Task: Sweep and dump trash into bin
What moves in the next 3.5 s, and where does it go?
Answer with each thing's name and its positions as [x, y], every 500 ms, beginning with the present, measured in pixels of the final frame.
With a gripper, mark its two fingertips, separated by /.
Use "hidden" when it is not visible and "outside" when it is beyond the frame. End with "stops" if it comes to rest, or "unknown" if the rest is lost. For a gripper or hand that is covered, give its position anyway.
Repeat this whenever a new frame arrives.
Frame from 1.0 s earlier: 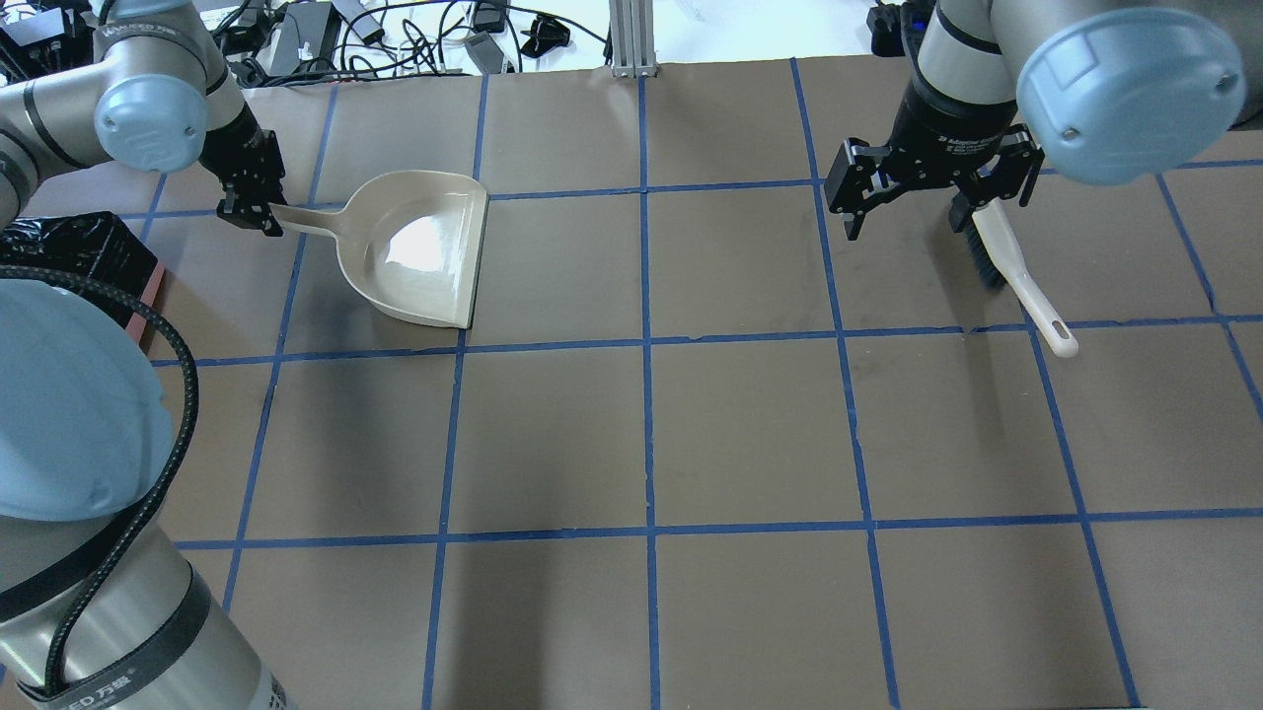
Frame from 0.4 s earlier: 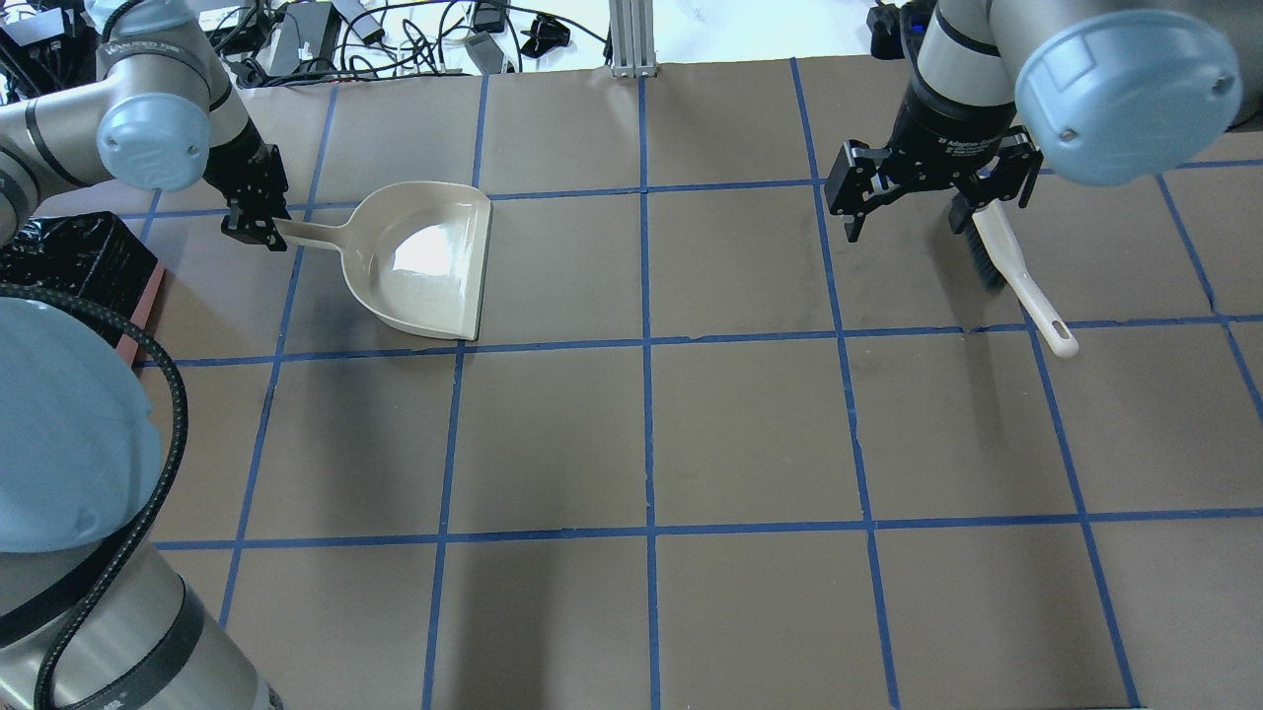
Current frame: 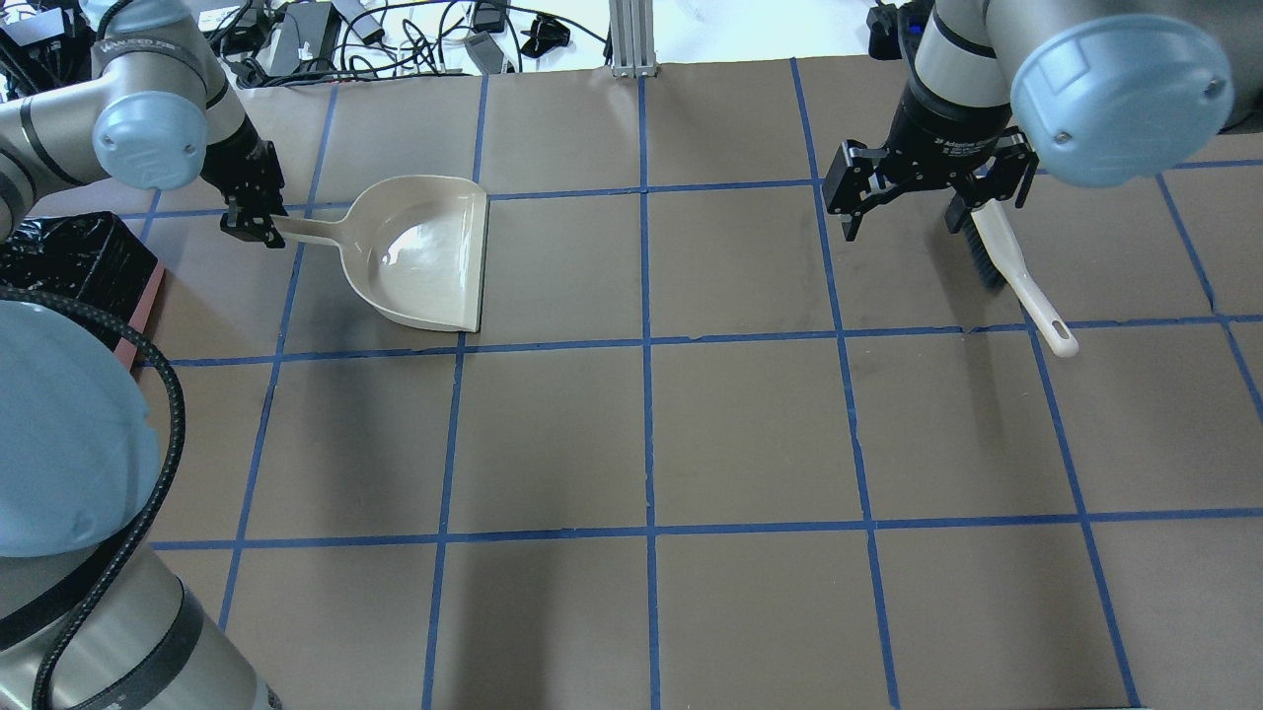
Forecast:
robot's left gripper: [278, 248]/[283, 229] [278, 250]/[284, 227] [263, 236]/[272, 201] [203, 188]/[225, 129] [155, 124]/[216, 69] [180, 86]/[266, 43] [262, 116]/[359, 97] [322, 154]/[418, 148]

